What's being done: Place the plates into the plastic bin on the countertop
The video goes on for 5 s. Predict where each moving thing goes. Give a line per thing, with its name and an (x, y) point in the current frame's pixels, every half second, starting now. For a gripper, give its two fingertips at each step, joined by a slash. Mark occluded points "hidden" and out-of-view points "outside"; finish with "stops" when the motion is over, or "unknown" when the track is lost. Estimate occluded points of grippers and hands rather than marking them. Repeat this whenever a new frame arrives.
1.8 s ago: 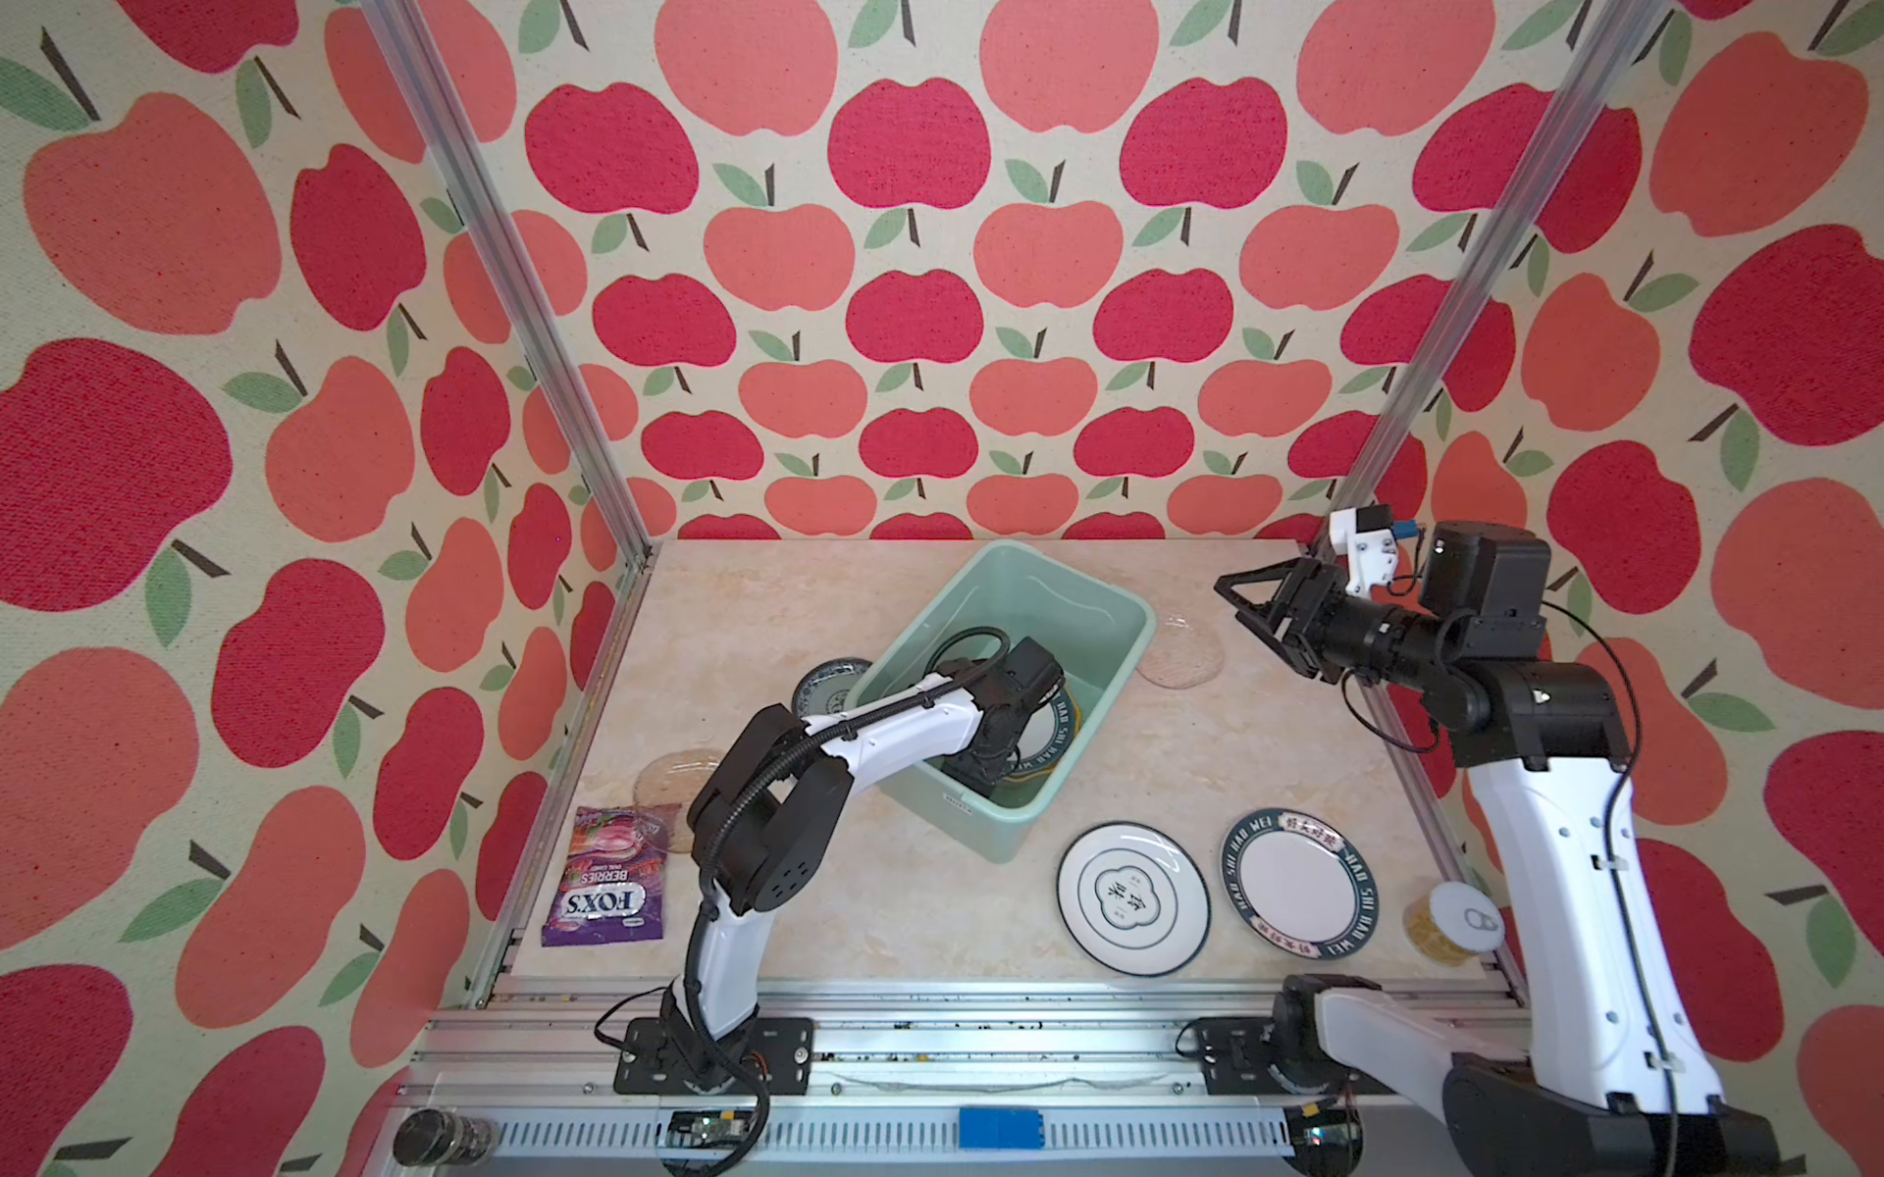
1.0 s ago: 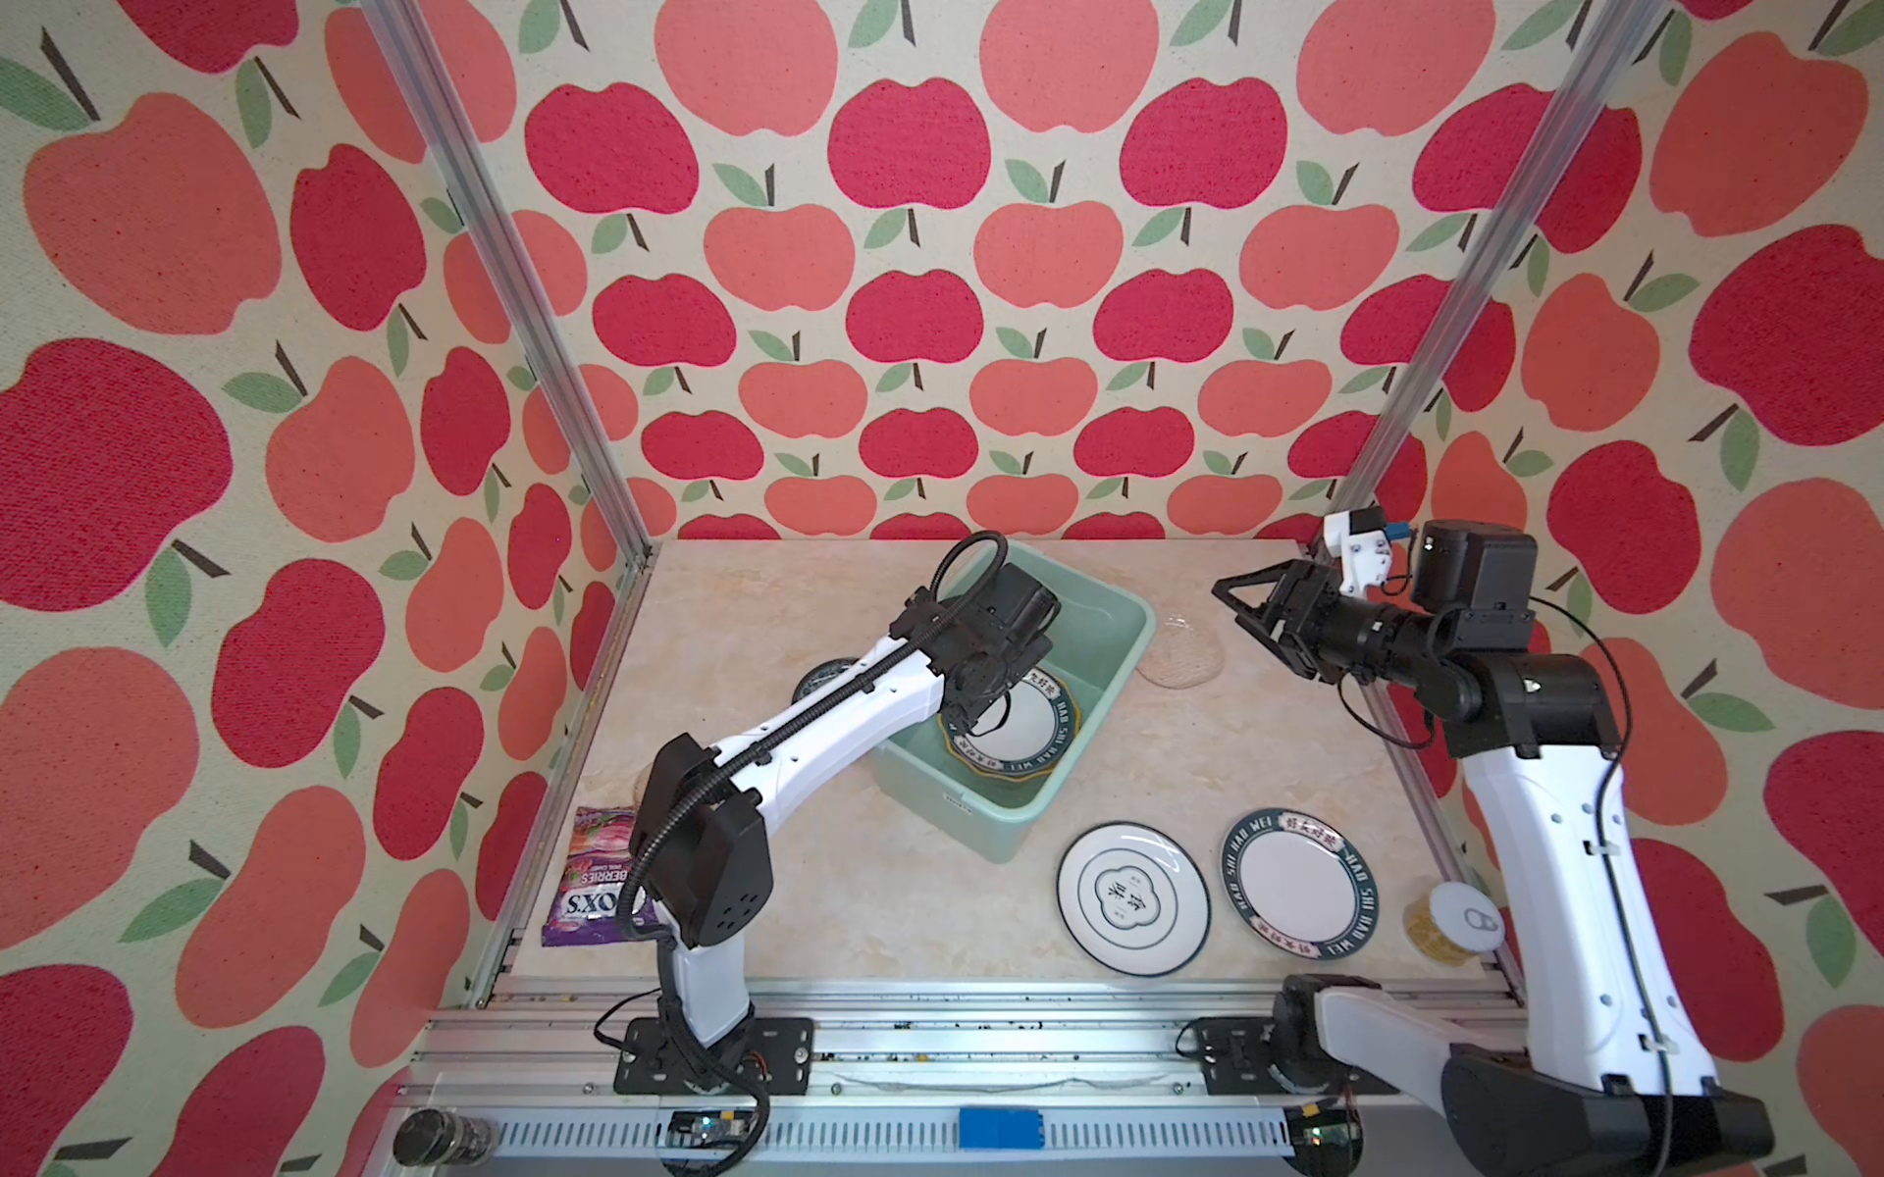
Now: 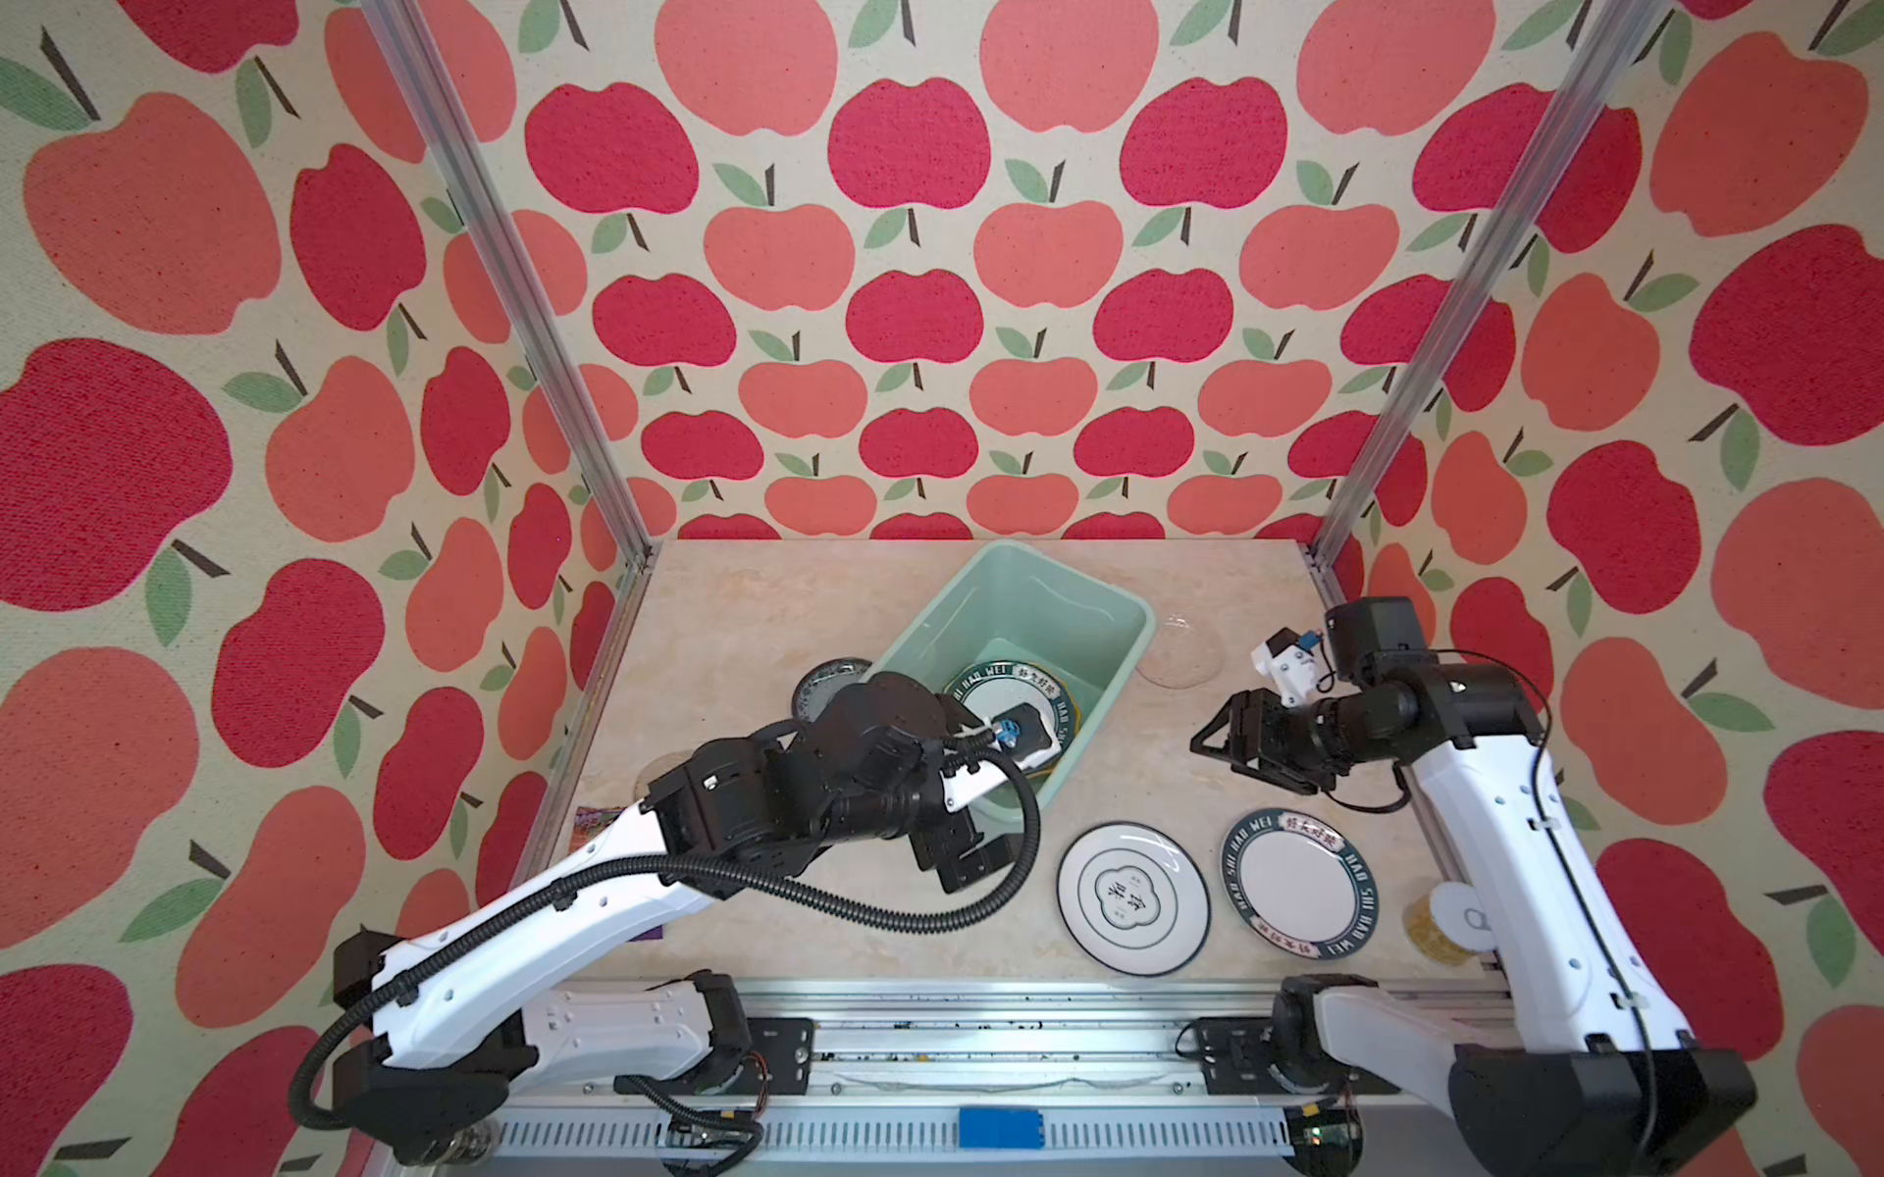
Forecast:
white plate with thin dark rim: (1133, 897) (1133, 897) (1133, 897) (1133, 897) (1117, 892) (1093, 881) (1079, 869) (1076, 865) (1079, 864) (1092, 854) (1104, 844)
robot's left gripper: (993, 738)/(1032, 838) (1032, 857)/(1048, 965) (1043, 870)/(1082, 963) (1043, 870)/(1082, 964) (1034, 868)/(1074, 961) (1025, 855)/(1069, 948) (1016, 846)/(1062, 938) (1012, 846)/(1058, 938) (1010, 842)/(1058, 934) (1003, 839)/(1053, 928) (996, 829)/(1048, 916)
robot's right gripper: (1192, 746)/(1232, 766) (1166, 837)/(1212, 856) (1168, 890)/(1218, 910) (1170, 908)/(1225, 931) (1150, 902)/(1199, 928) (1117, 872)/(1152, 906) (1118, 852)/(1145, 882) (1121, 837)/(1142, 863) (1105, 850)/(1123, 870) (1104, 851)/(1111, 859) (1128, 843)/(1131, 847)

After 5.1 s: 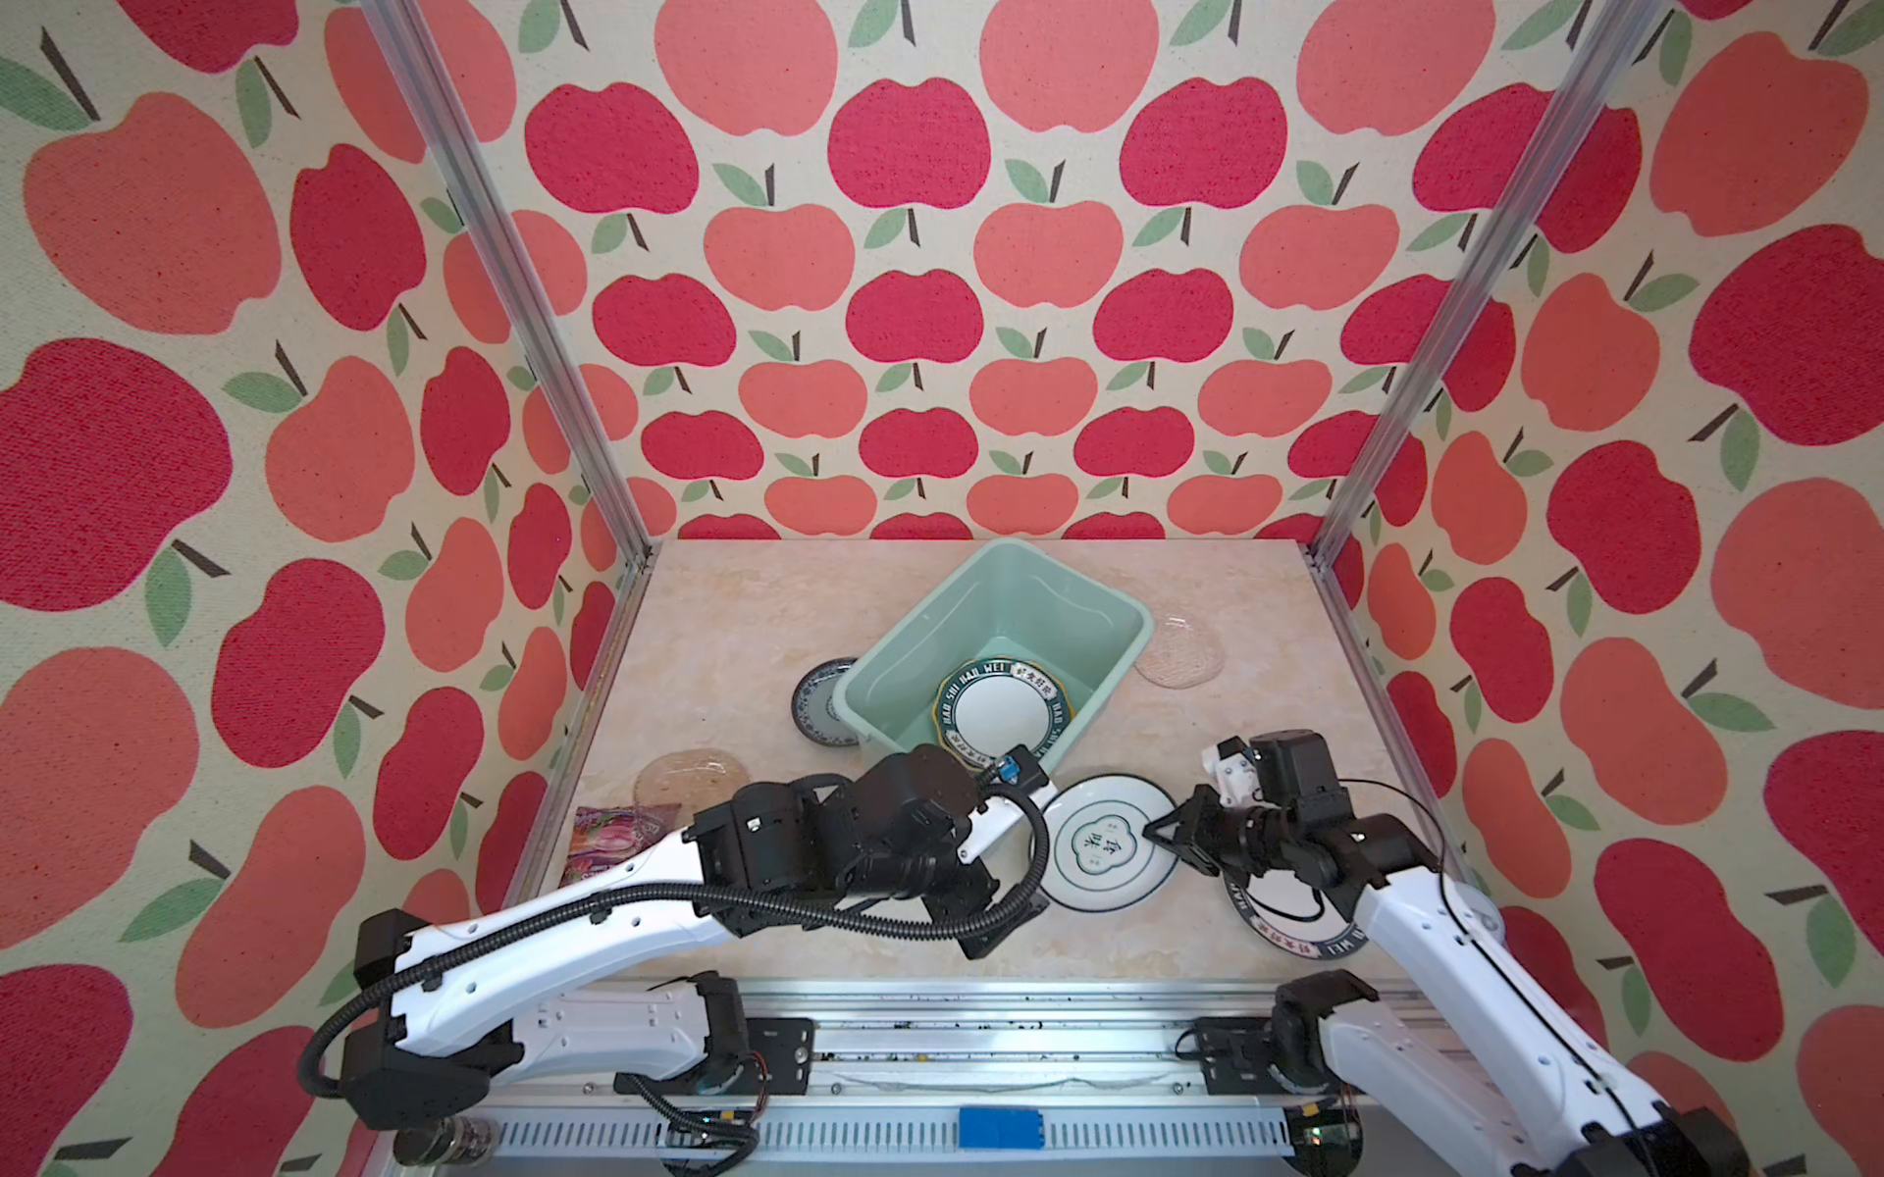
white plate with thin dark rim: (1107, 842) (1192, 769) (1180, 672) (1074, 633) (1030, 633) (1027, 630) (1006, 641) (985, 653) (970, 666) (976, 687) (982, 708)
robot's left gripper: (989, 819)/(1043, 903) (961, 758)/(1023, 831) (934, 690)/(985, 694) (948, 656)/(975, 634) (955, 634)/(974, 615) (961, 626)/(964, 623) (945, 638)/(947, 636) (911, 657)/(914, 655) (920, 671)/(923, 668) (940, 683)/(943, 679) (953, 708)/(954, 704)
robot's right gripper: (1145, 832)/(1149, 836) (1249, 755)/(1255, 757) (1227, 640)/(1232, 641) (1122, 625)/(1125, 627) (1080, 622)/(1082, 625) (1076, 622)/(1078, 625) (1094, 603)/(1113, 625) (1141, 592)/(1163, 620) (1158, 584)/(1178, 614) (1177, 587)/(1192, 618) (1210, 588)/(1221, 619)

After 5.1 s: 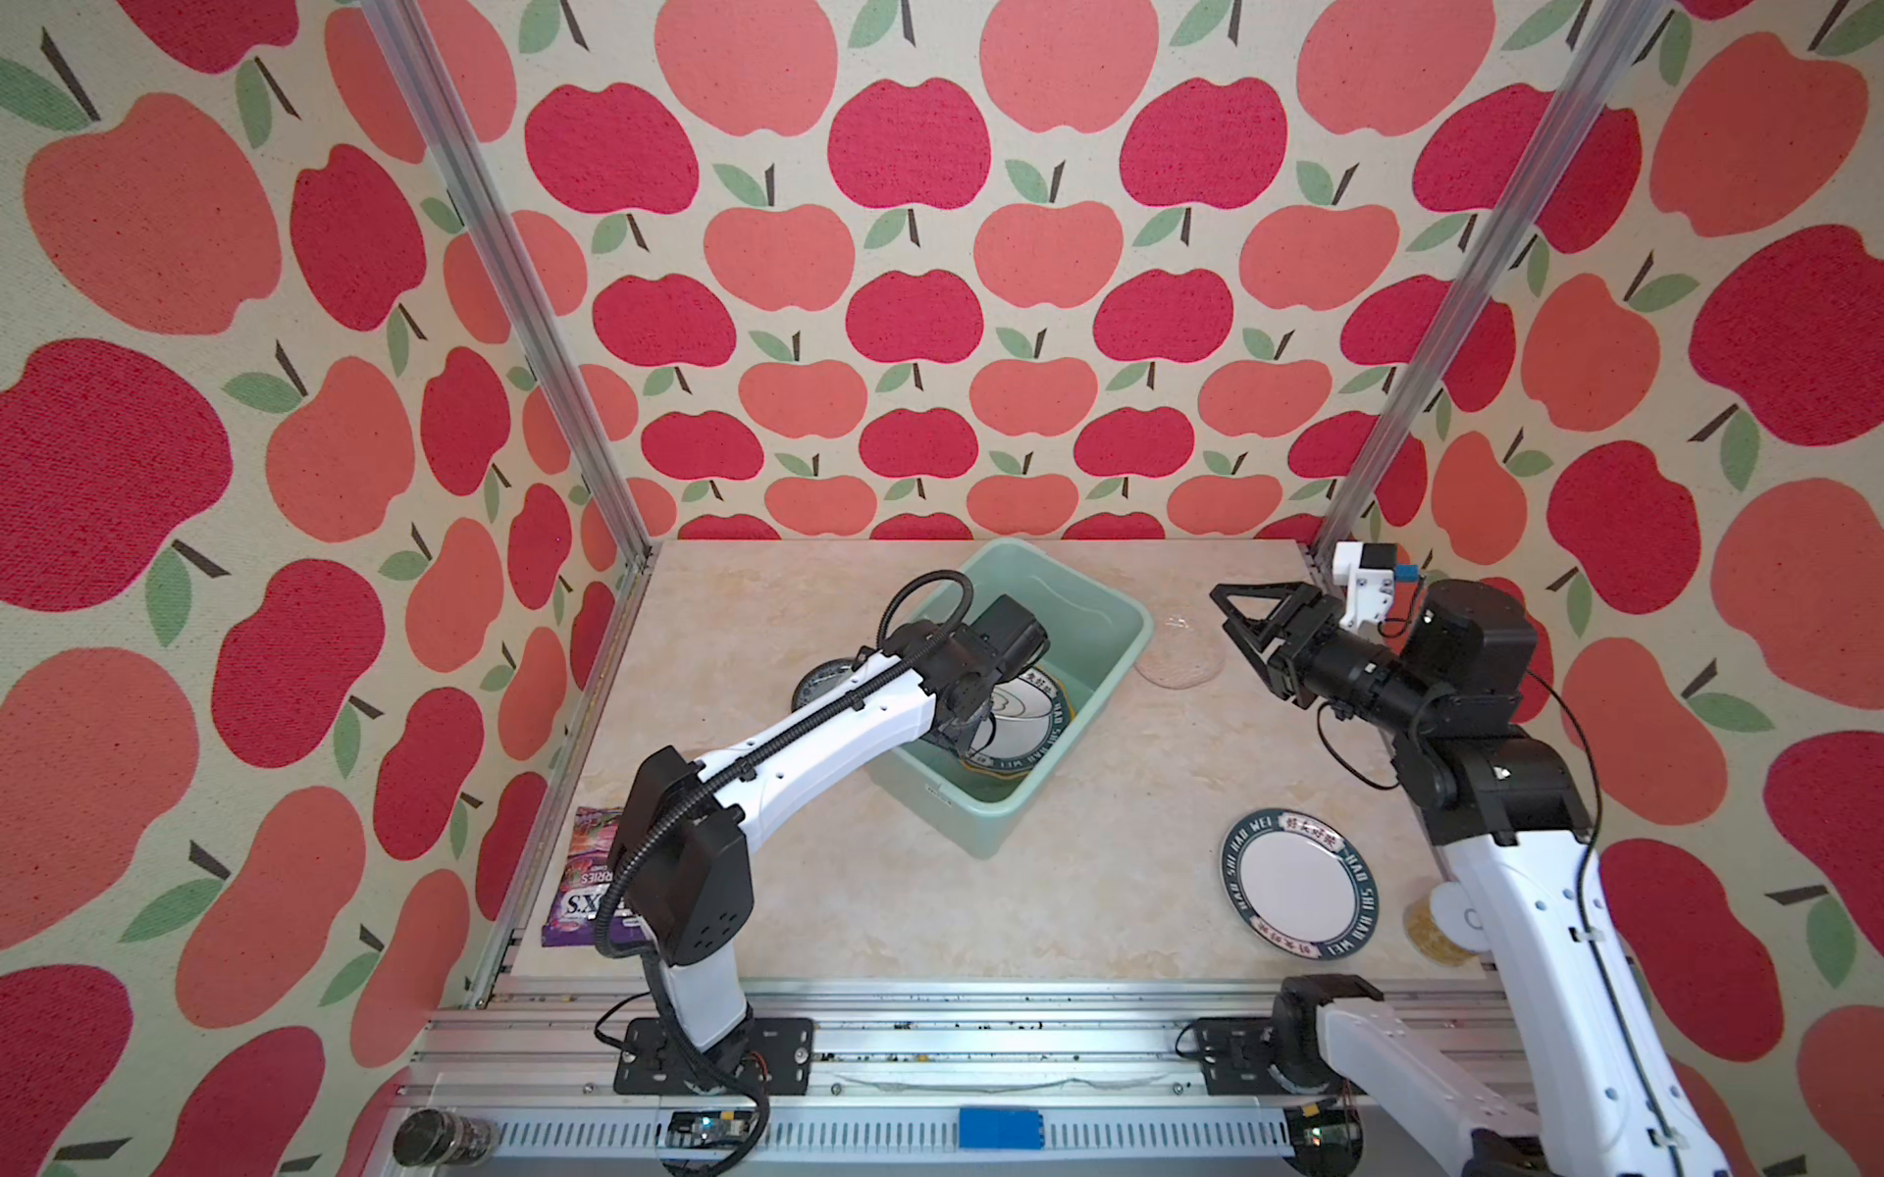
robot's left gripper: (954, 709)/(956, 705) (958, 718)/(960, 714) (955, 716)/(957, 712) (958, 716)/(960, 712) (958, 722)/(962, 714) (962, 731)/(966, 721) (958, 750)/(969, 729) (956, 755)/(977, 718) (958, 721)/(999, 677) (973, 653)/(1047, 650) (992, 649)/(1058, 717)
robot's right gripper: (1215, 590)/(1226, 622) (1217, 599)/(1227, 630) (1214, 602)/(1225, 635) (1217, 594)/(1228, 627) (1216, 600)/(1227, 634) (1218, 602)/(1230, 635) (1217, 607)/(1230, 640) (1218, 606)/(1230, 640) (1222, 618)/(1240, 652) (1233, 649)/(1264, 684) (1271, 736)/(1332, 779)

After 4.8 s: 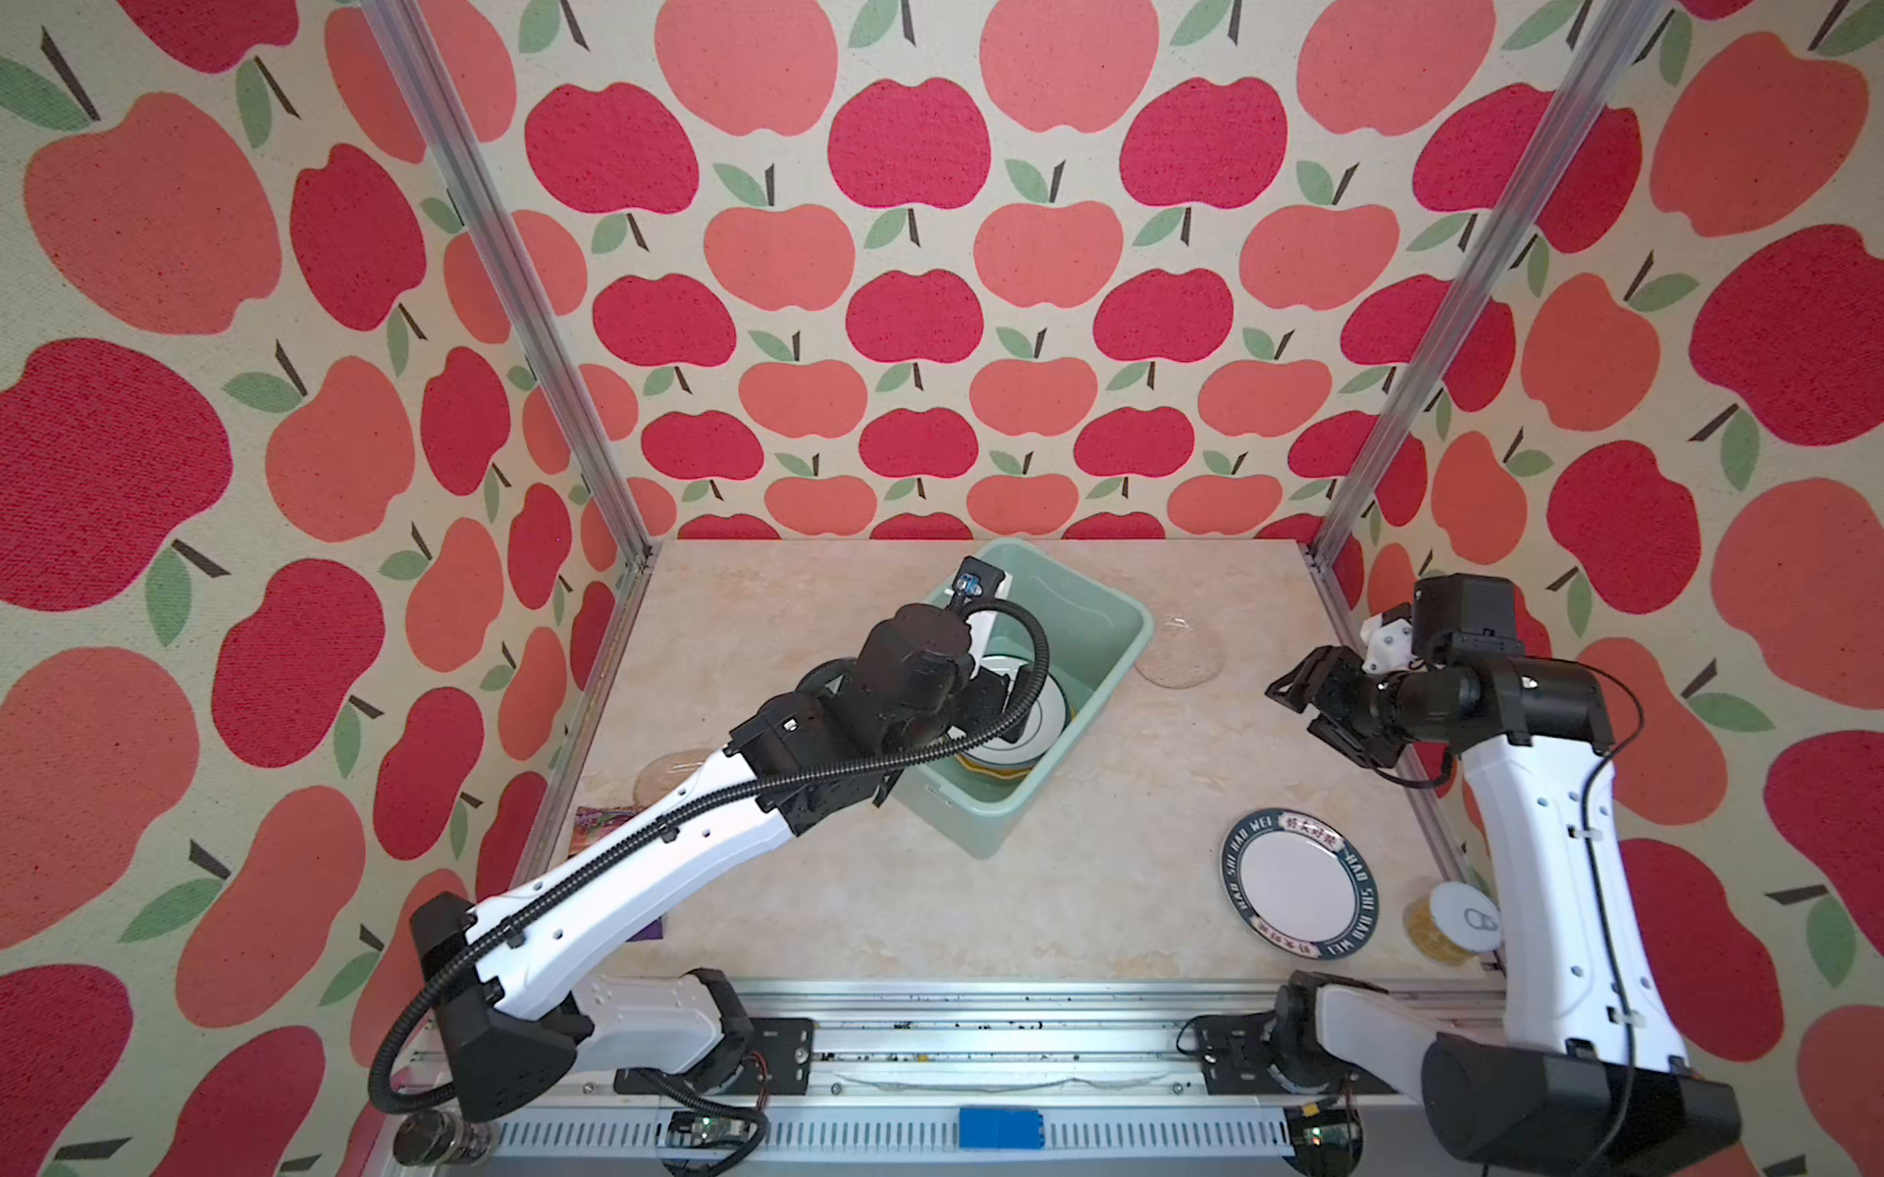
white plate with green lettered rim: (1298, 883) (1298, 883) (1298, 883) (1298, 883) (1296, 880) (1269, 852) (1216, 812) (1189, 802) (1170, 800) (1152, 798) (1142, 793)
robot's left gripper: (958, 628)/(1041, 669) (1066, 702)/(1110, 788) (1166, 760)/(1191, 852) (1177, 758)/(1204, 848) (1170, 730)/(1203, 815) (1185, 724)/(1222, 809) (1179, 728)/(1217, 811) (1147, 731)/(1188, 811) (1141, 721)/(1184, 799) (1120, 710)/(1166, 791) (1105, 706)/(1154, 790)
robot's right gripper: (1269, 691)/(1310, 727) (1278, 810)/(1350, 857) (1301, 859)/(1368, 915) (1337, 885)/(1397, 952) (1314, 877)/(1365, 948) (1288, 846)/(1331, 907) (1243, 790)/(1282, 834) (1200, 752)/(1228, 784) (1183, 762)/(1210, 791) (1169, 802)/(1207, 834) (1159, 803)/(1191, 843)

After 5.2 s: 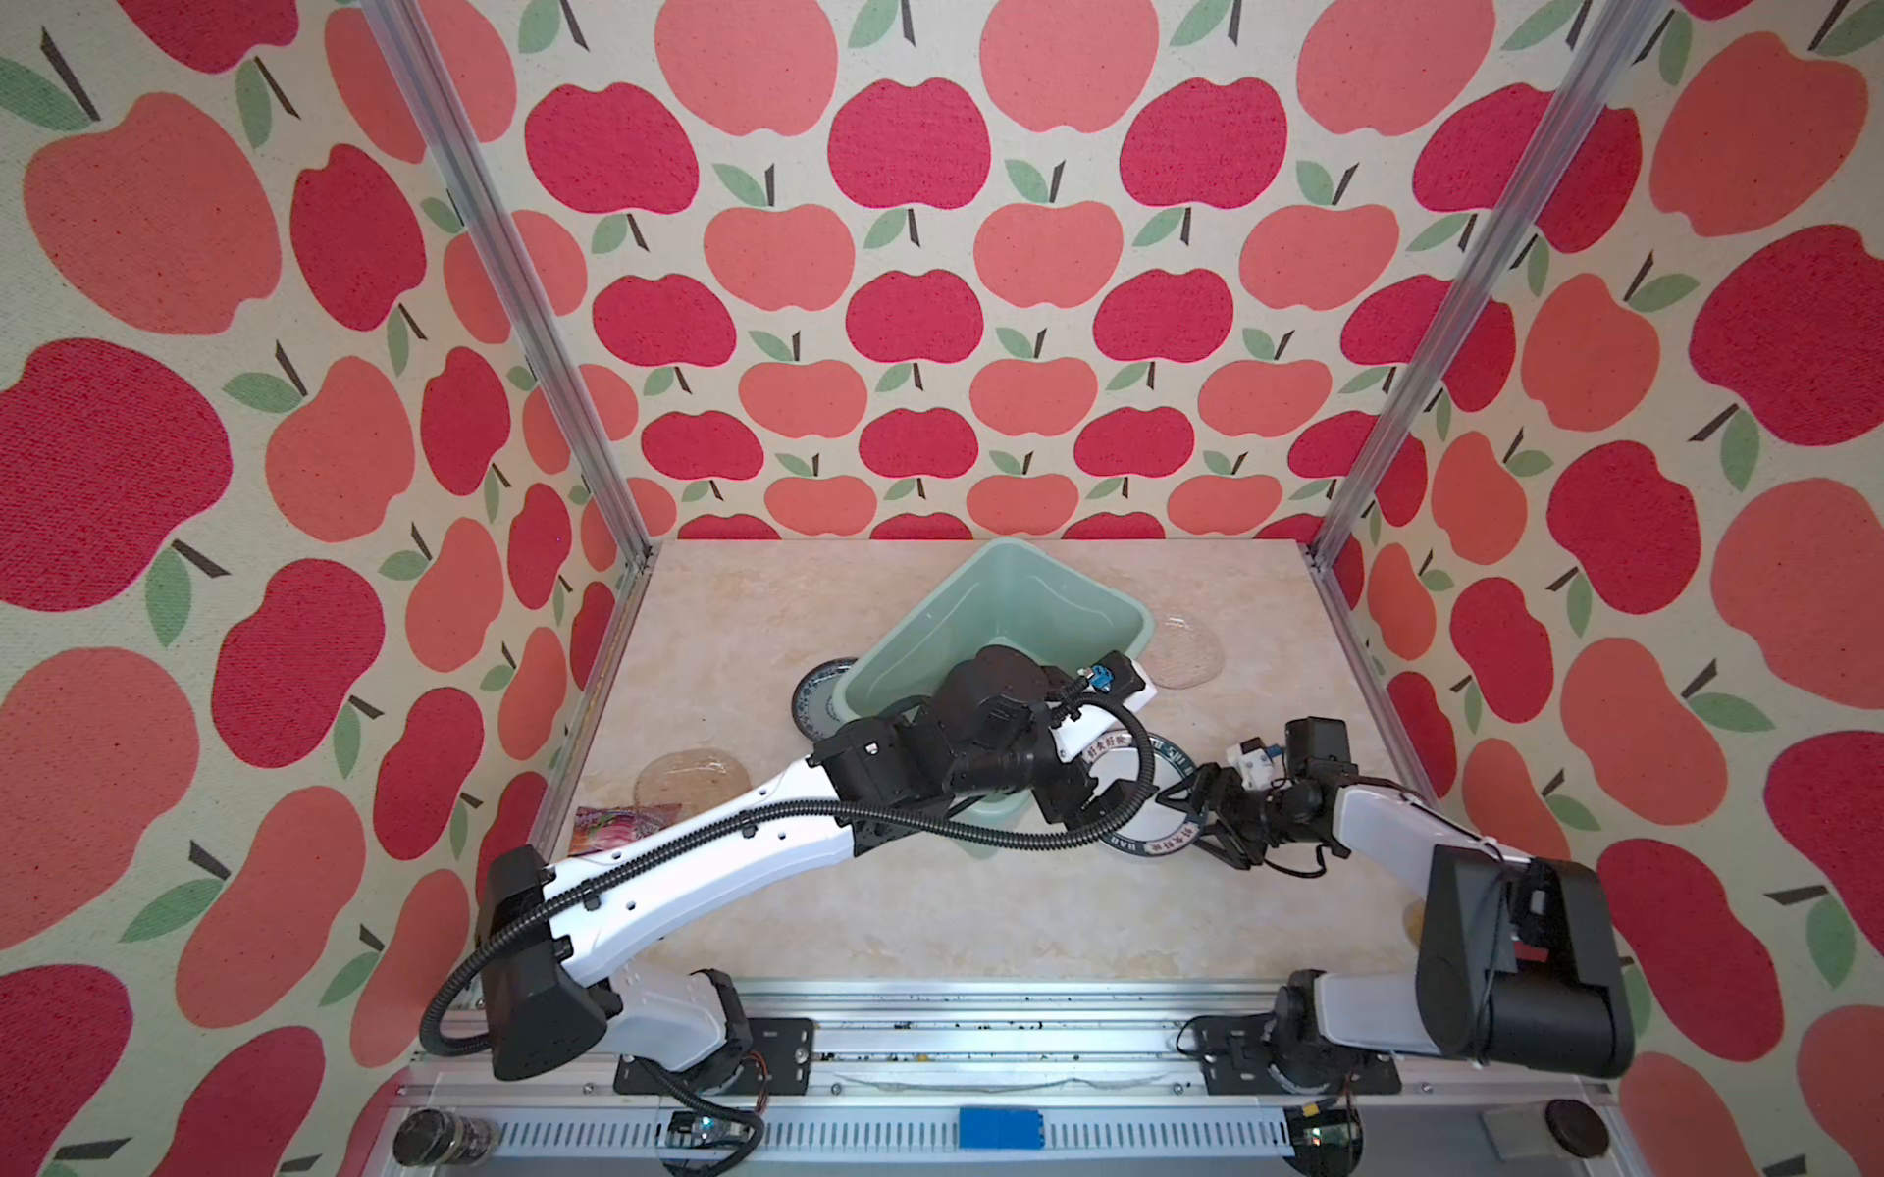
white plate with green lettered rim: (1139, 792) (1139, 786) (1136, 776) (1137, 774) (1152, 768) (1213, 739) (1213, 612) (1117, 601) (1027, 617) (1010, 612) (1010, 612)
robot's left gripper: (1104, 706)/(1154, 790) (1115, 715)/(1164, 799) (1120, 720)/(1169, 805) (1119, 723)/(1168, 808) (1119, 723)/(1170, 806) (1079, 701)/(1142, 779) (929, 635)/(998, 657) (930, 640)/(967, 624) (943, 644)/(968, 628) (946, 634)/(953, 629) (945, 633)/(947, 632)
robot's right gripper: (1157, 799)/(1186, 837) (1156, 782)/(1181, 815) (1156, 765)/(1174, 786) (1161, 773)/(1171, 783) (1180, 785)/(1184, 788) (1251, 748)/(1256, 751) (1256, 629)/(1259, 631) (1165, 616)/(1167, 618) (1067, 634)/(1068, 636) stops

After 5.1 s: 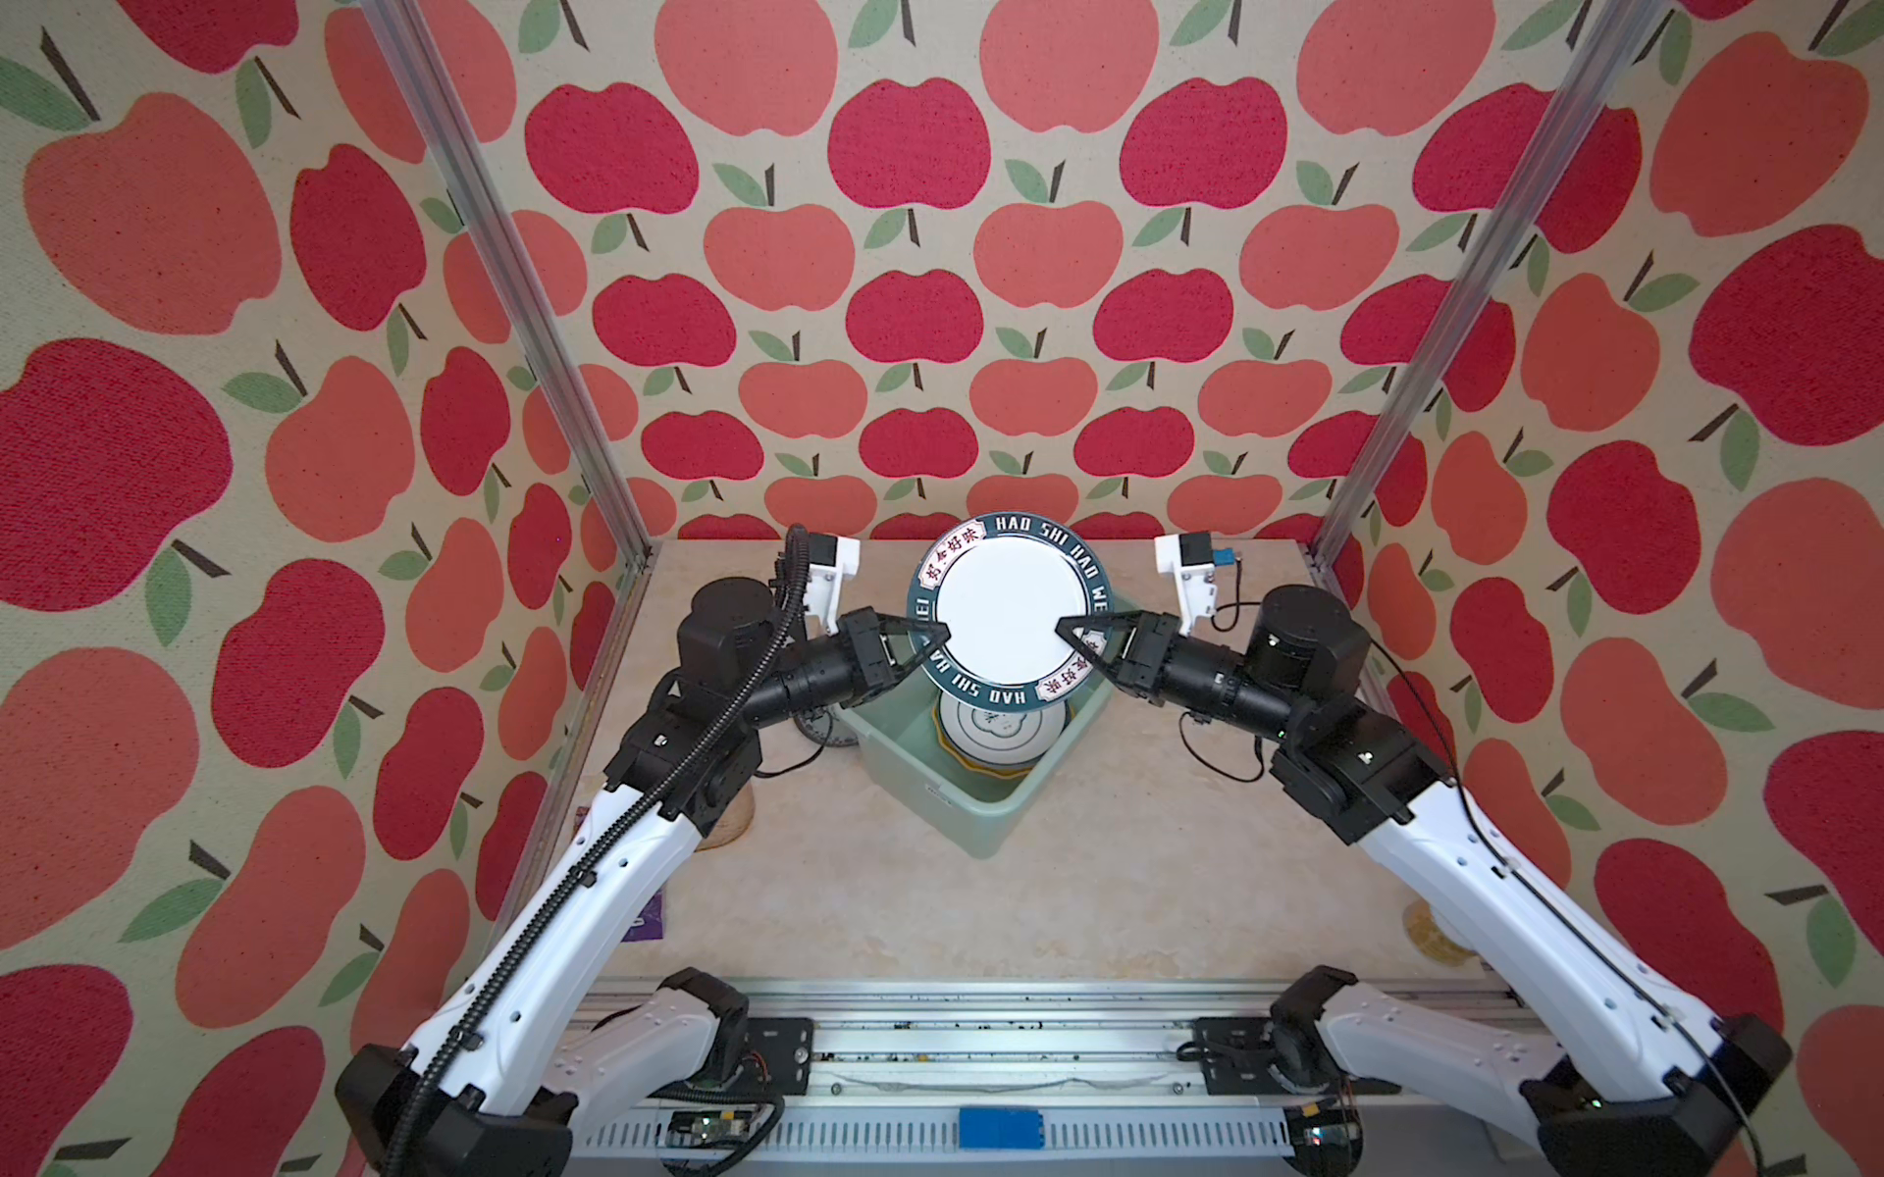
white plate with green lettered rim: (1010, 612) (977, 611) (953, 627) (964, 662) (976, 688) (986, 694) (987, 699) stops
robot's left gripper: (945, 633)/(947, 631) (921, 632)/(924, 631) (919, 677)/(922, 674) (933, 694)/(935, 690) (956, 703)/(958, 699) (966, 713)/(968, 709) (969, 715)/(970, 712) (971, 717)/(974, 711) (968, 719)/(974, 706) (971, 723)/(977, 711) (964, 745)/(970, 730)
robot's right gripper: (1058, 625)/(1060, 627) (1073, 615)/(1090, 636) (1170, 611)/(1198, 640) (1176, 607)/(1209, 635) (1197, 611)/(1230, 640) (1215, 614)/(1249, 645) (1219, 620)/(1251, 652) (1218, 621)/(1251, 653) (1227, 625)/(1260, 658) (1236, 634)/(1269, 668) (1236, 643)/(1270, 677)

